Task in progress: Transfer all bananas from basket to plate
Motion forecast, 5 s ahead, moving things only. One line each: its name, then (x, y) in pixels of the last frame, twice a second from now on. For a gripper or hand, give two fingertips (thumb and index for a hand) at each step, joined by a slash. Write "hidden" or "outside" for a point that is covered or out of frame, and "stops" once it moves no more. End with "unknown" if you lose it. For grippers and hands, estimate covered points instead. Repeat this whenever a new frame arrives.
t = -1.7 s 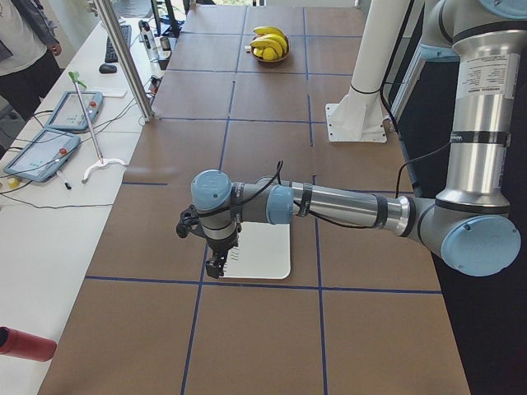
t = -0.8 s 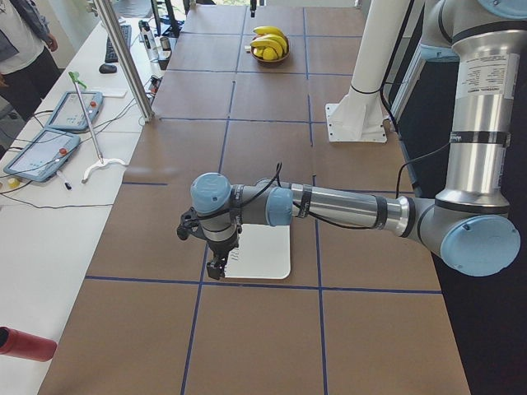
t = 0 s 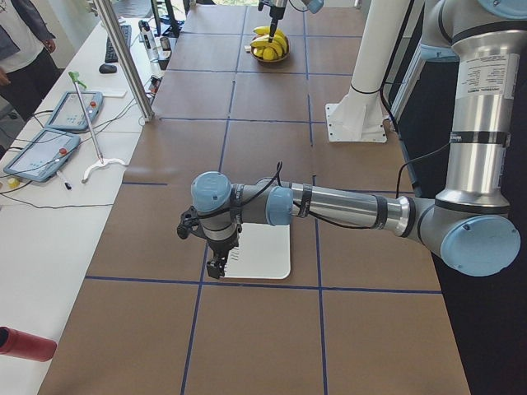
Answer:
yellow banana: (267, 45) (267, 45) (267, 45) (267, 45) (265, 43) (255, 46) (238, 55) (231, 66) (232, 78) (233, 90) (234, 96)
hand on the left: (8, 78)/(8, 84) (12, 75)/(13, 81) (16, 72)/(17, 77) (20, 69)/(21, 74) outside outside outside outside outside outside outside
hand on the right: (49, 47)/(51, 53) (50, 45)/(53, 50) (52, 43)/(55, 48) (54, 40)/(58, 45) outside outside (28, 39)/(30, 44) outside outside outside outside
robot's left gripper: (222, 274)/(235, 247) (221, 272)/(235, 246) (221, 272)/(235, 245) (222, 273)/(235, 246) (222, 272)/(235, 245) (201, 252)/(218, 229) (187, 201)/(200, 179) (195, 147)/(202, 127) (201, 121)/(202, 99) (219, 98)/(218, 77) (226, 100)/(225, 79)
robot's right gripper: (270, 44)/(272, 37) (272, 48)/(274, 41) (273, 50)/(274, 43) (273, 51)/(274, 47) (274, 48)/(275, 45) (264, 46)/(264, 44) (245, 57)/(245, 56) (230, 69)/(230, 68) (233, 88)/(234, 88) (244, 100)/(244, 101) (248, 101)/(248, 102)

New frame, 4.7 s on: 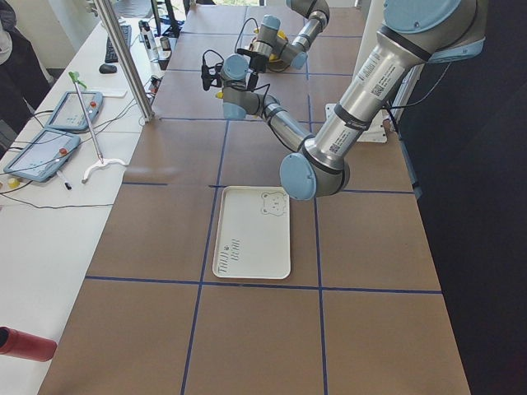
yellow banana: (234, 96) (234, 96) (234, 96) (235, 96) (235, 96) (235, 96) (229, 106) (220, 119) (212, 133) (223, 187) (242, 236)
robot's left gripper: (224, 98)/(223, 76) (226, 101)/(224, 80) (228, 103)/(227, 82) (230, 103)/(229, 86) (230, 103)/(229, 88) (230, 100)/(229, 91) (229, 99)/(228, 91) (223, 107)/(222, 100) (207, 133)/(204, 126) (215, 195)/(213, 188) (237, 246)/(234, 238)
robot's right gripper: (246, 101)/(247, 102) (248, 101)/(248, 102) (248, 101)/(248, 102) (247, 100)/(248, 102) (247, 100)/(247, 102) (247, 100)/(247, 102) (245, 99)/(245, 100) (242, 91)/(244, 94) (234, 89)/(238, 87) (229, 79)/(233, 73) (228, 69)/(230, 62)

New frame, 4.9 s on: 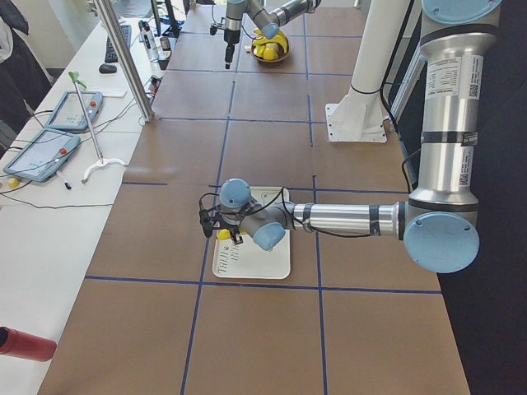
yellow banana: (242, 235) (243, 242) (244, 248) (245, 255) stops
hand on the right: outside outside outside outside (30, 44)/(33, 49) (42, 39)/(45, 44) (65, 29)/(68, 34) (87, 18)/(91, 24) (92, 12)/(95, 17) (91, 9)/(94, 14) outside
robot's left gripper: (234, 238)/(231, 230) (237, 259)/(234, 251) (235, 259)/(232, 246) (228, 244)/(227, 221) (208, 213)/(208, 190) (206, 208)/(206, 185) stops
robot's right gripper: (228, 70)/(231, 64) (228, 68)/(230, 62) (228, 67)/(230, 61) (238, 59)/(240, 53) (265, 43)/(265, 36) (278, 37)/(277, 30) (278, 42)/(277, 35) (278, 48)/(278, 41) (278, 49)/(278, 43) (278, 48)/(277, 45) (276, 42)/(276, 39)

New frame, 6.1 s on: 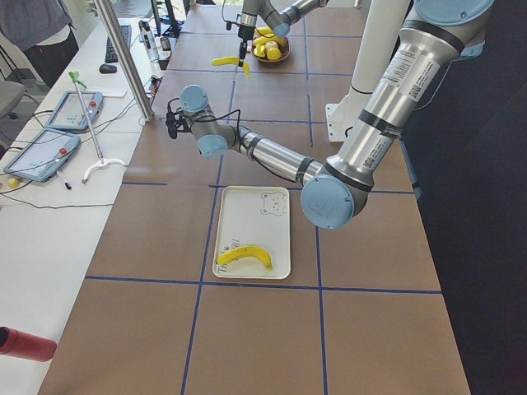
yellow banana: (232, 64) (230, 74) (230, 79) (231, 81) (233, 83) (234, 83) (233, 84) (231, 92) (225, 115) (220, 138) (232, 180)
hand on the left: outside outside outside outside (53, 37)/(51, 44) (48, 45)/(46, 51) (46, 51)/(43, 57) (46, 53)/(43, 59) outside outside (5, 68)/(6, 74)
hand on the right: outside outside outside outside (86, 16)/(92, 21) (82, 22)/(86, 27) (79, 26)/(82, 31) outside outside (30, 39)/(35, 44) (38, 33)/(42, 38)
robot's left gripper: (203, 151)/(201, 129) (204, 118)/(200, 97) (214, 96)/(207, 76) (223, 93)/(216, 74) (229, 95)/(223, 76) (229, 94)/(224, 78) (228, 91)/(225, 80) (226, 92)/(224, 85) (222, 106)/(220, 100) (215, 138)/(212, 131) (223, 186)/(219, 179)
robot's right gripper: (241, 68)/(240, 66) (235, 81)/(236, 80) (239, 90)/(239, 89) (241, 92)/(242, 92) (242, 91)/(242, 91) (242, 91)/(243, 91) (243, 92)/(243, 92) (243, 90)/(243, 90) (242, 83)/(243, 83) (237, 75)/(240, 73) (234, 73)/(237, 69)

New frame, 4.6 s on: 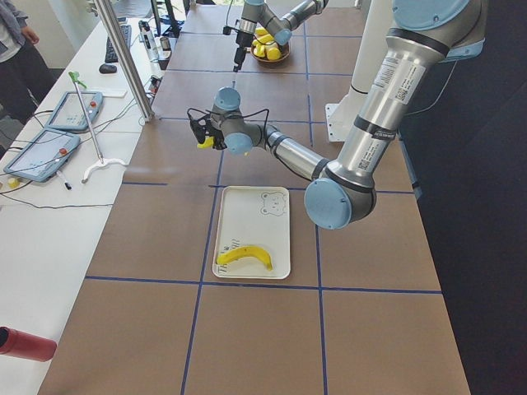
yellow banana: (219, 142) (235, 190) (247, 217) (247, 232) (245, 237) stops
hand on the left: outside (5, 68)/(6, 74) (28, 41)/(27, 46) (32, 40)/(29, 45) (29, 45)/(26, 50) (26, 47)/(23, 53) (23, 50)/(19, 56) (22, 51)/(18, 57) (26, 51)/(22, 57) (32, 50)/(29, 56) outside
hand on the right: (30, 39)/(35, 44) (39, 32)/(43, 37) (42, 20)/(46, 24) (48, 19)/(51, 23) (47, 21)/(50, 26) (41, 24)/(44, 29) (35, 27)/(39, 32) outside outside (47, 24)/(51, 29) (41, 33)/(45, 37)
robot's left gripper: (214, 146)/(211, 140) (228, 196)/(224, 190) (239, 227)/(235, 221) (236, 238)/(230, 227) (225, 240)/(219, 219) (209, 200)/(207, 179) (208, 184)/(207, 164) stops
robot's right gripper: (236, 74)/(239, 72) (234, 73)/(237, 69) (234, 73)/(237, 68) (234, 72)/(237, 68) (234, 71)/(237, 66) (248, 52)/(249, 45) (265, 30)/(262, 21) (271, 27)/(268, 18) (273, 28)/(271, 20) (275, 33)/(272, 24) (274, 34)/(272, 26)

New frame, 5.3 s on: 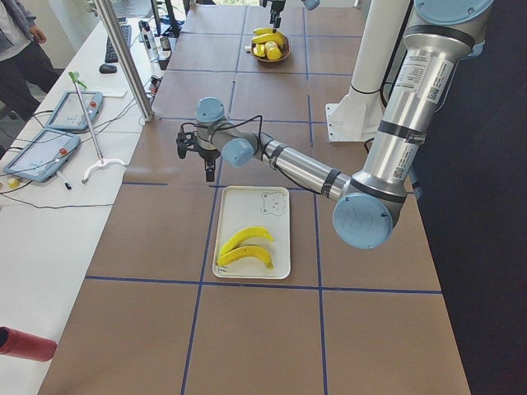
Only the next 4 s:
yellow banana: (268, 33) (267, 33) (266, 32) (266, 31) (268, 29) (268, 28) (263, 31) (249, 37) (235, 43)
hand on the left: outside outside outside (23, 53)/(19, 58) (21, 53)/(17, 59) (21, 53)/(17, 59) (20, 55)/(17, 60) (20, 60)/(17, 65) (20, 64)/(17, 69)
hand on the right: (37, 39)/(41, 43) (42, 34)/(46, 38) (46, 30)/(51, 34) (50, 27)/(54, 31) (48, 28)/(51, 32) (48, 27)/(51, 32) (45, 29)/(49, 33) (40, 32)/(43, 37) (34, 36)/(37, 41)
robot's left gripper: (210, 181)/(209, 161) (212, 181)/(211, 161) (212, 181)/(212, 161) (213, 181)/(213, 161) (214, 180)/(213, 161) (214, 180)/(214, 160) (215, 178)/(215, 158) (214, 166)/(213, 147) (211, 157)/(211, 137)
robot's right gripper: (274, 34)/(272, 26) (274, 35)/(271, 27) (273, 36)/(271, 28) (273, 38)/(271, 30) (274, 39)/(271, 32) (272, 38)/(271, 35) (270, 32)/(269, 29) (255, 38)/(254, 34) (238, 47)/(237, 43)

